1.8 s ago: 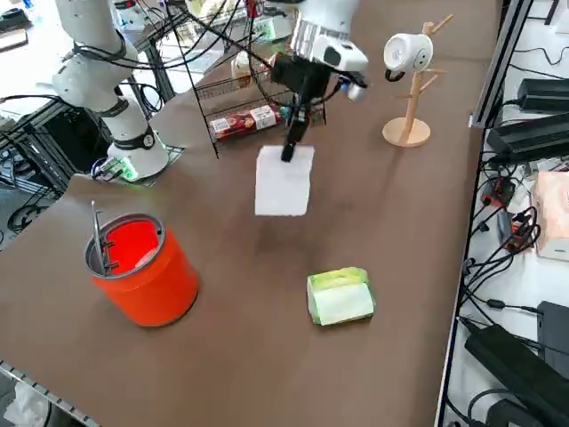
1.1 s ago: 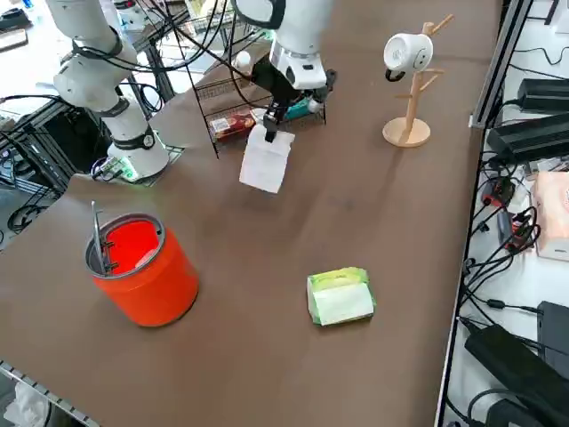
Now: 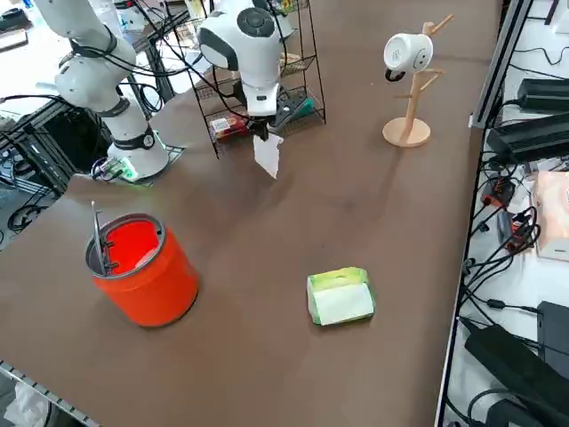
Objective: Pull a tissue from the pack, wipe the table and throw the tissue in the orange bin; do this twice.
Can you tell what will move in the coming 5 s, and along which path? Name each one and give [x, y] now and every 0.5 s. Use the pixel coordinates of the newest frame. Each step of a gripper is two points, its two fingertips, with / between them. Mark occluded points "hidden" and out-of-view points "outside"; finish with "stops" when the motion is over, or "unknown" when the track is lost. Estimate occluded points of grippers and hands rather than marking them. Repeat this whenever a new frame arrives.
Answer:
white tissue: [268, 154] [264, 160] [261, 165] [260, 168] [259, 170] [261, 170] [265, 168] [269, 165] [268, 169] [267, 172] [262, 170]
gripper: [267, 138]/[267, 137] [268, 142]/[268, 141] [262, 152]/[263, 152] [261, 159]/[261, 158] [261, 165]/[262, 165] [260, 168]/[260, 167] [262, 168]/[263, 167] [277, 159]/[278, 158] [285, 156]/[285, 155] [276, 166]/[277, 166] [258, 173]/[259, 173]

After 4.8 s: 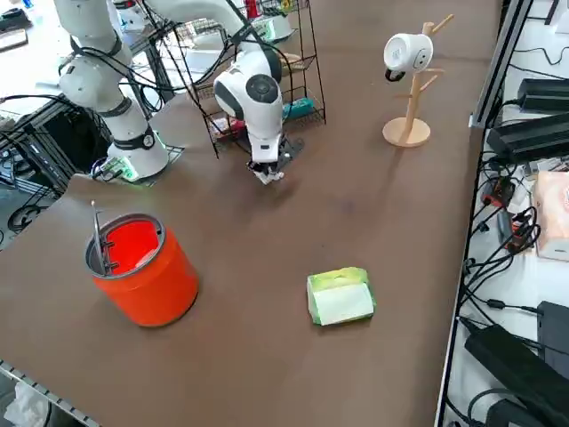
white tissue: [267, 173] [258, 166] [249, 159] [219, 163] [177, 172] [136, 189] [138, 212] [139, 223] hidden hidden hidden
gripper: [267, 171]/[268, 171] [259, 166]/[260, 166] [244, 147]/[245, 147] [217, 149]/[217, 149] [165, 157]/[166, 157] [122, 177]/[123, 177] [124, 208]/[125, 208] [129, 218]/[132, 217] [120, 230]/[141, 218] [125, 233]/[151, 213] [167, 203]/[190, 181]

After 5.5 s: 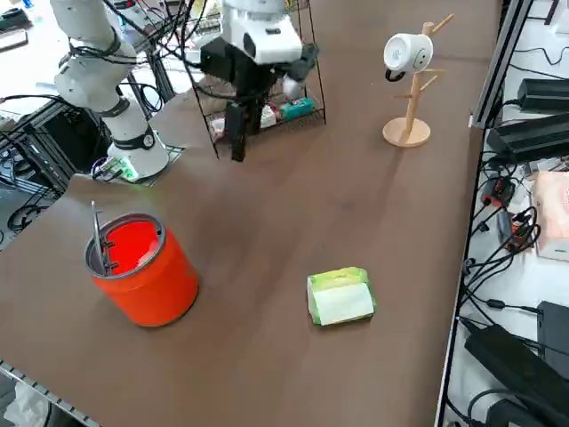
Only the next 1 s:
gripper: [237, 159]/[254, 133] [274, 104]/[287, 77] [280, 58]/[293, 36]

